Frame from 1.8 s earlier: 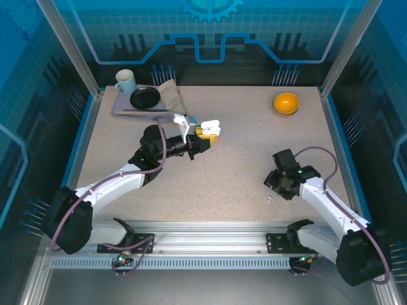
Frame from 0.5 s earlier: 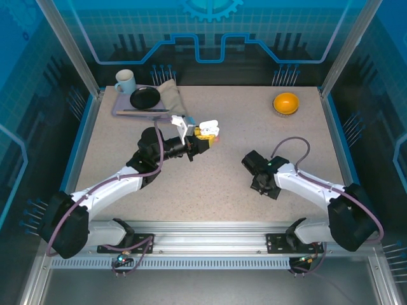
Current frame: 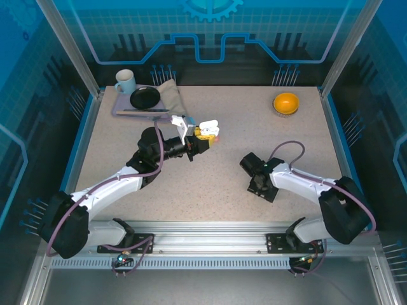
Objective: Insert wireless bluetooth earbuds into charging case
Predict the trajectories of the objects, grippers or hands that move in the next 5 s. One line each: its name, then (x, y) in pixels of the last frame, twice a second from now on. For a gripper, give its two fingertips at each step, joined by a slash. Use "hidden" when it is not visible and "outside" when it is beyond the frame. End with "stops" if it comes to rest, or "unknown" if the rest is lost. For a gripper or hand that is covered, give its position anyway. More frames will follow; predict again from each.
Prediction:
robot's right gripper: (260, 188)/(271, 194) (246, 165)/(256, 170) (259, 182)/(270, 190) (258, 187)/(270, 194) (246, 164)/(257, 170) (259, 179)/(272, 184) (258, 183)/(269, 187) (258, 185)/(268, 188) (258, 185)/(265, 188) stops

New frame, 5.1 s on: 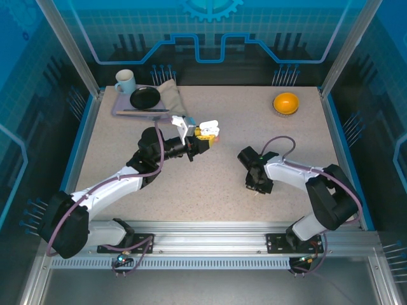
white earbud: (258, 191) (258, 187) (251, 168) hidden hidden hidden hidden (245, 185) stops
robot's right gripper: (259, 186)/(263, 187) (260, 178)/(264, 179) (255, 158)/(259, 160) (252, 177)/(257, 178) (245, 175)/(257, 177) (242, 181)/(253, 183) (244, 177)/(257, 181) (244, 177)/(254, 182) (244, 178)/(253, 182) (244, 178)/(251, 181) (246, 179)/(250, 181)

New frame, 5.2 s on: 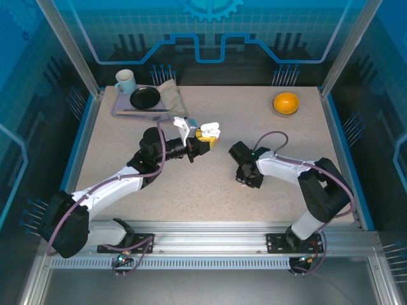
white earbud: (245, 184) hidden hidden hidden (229, 122) (228, 124) (228, 127) (224, 127) stops
white charging case: (211, 130) (211, 132) (213, 133) (217, 131) stops
robot's left gripper: (212, 132)/(214, 136) (212, 133)/(214, 137) (214, 137)/(216, 141) (218, 133)/(221, 137) stops
robot's right gripper: (249, 179)/(252, 180) (256, 161)/(260, 162) (259, 120)/(263, 122) (246, 109)/(250, 109) (234, 115)/(237, 115) (232, 121)/(235, 120) (233, 122)/(236, 121) (229, 124)/(231, 123) (228, 125)/(230, 124) (232, 123)/(234, 122) (231, 123)/(233, 122)

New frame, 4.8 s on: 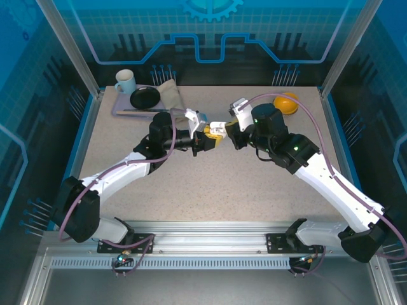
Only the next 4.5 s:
white charging case: (218, 129) (218, 128) (219, 128) (220, 128) (220, 132) (224, 141) (224, 152) (220, 161) stops
robot's left gripper: (219, 131)/(221, 135) (220, 130)/(221, 134) (220, 128)/(222, 133) (221, 128)/(223, 133) (223, 134)/(225, 138) (227, 132)/(229, 134) (224, 162)/(227, 161) (197, 162)/(216, 155) (148, 138)/(172, 140) (131, 146)/(153, 146)
robot's right gripper: (232, 122)/(234, 122) (228, 126)/(229, 125) (235, 113)/(245, 110) (223, 108)/(231, 108) (224, 127)/(232, 126) (257, 138)/(266, 140) (263, 149)/(274, 153) (270, 143)/(291, 154) (283, 147)/(307, 154) (277, 144)/(300, 148)

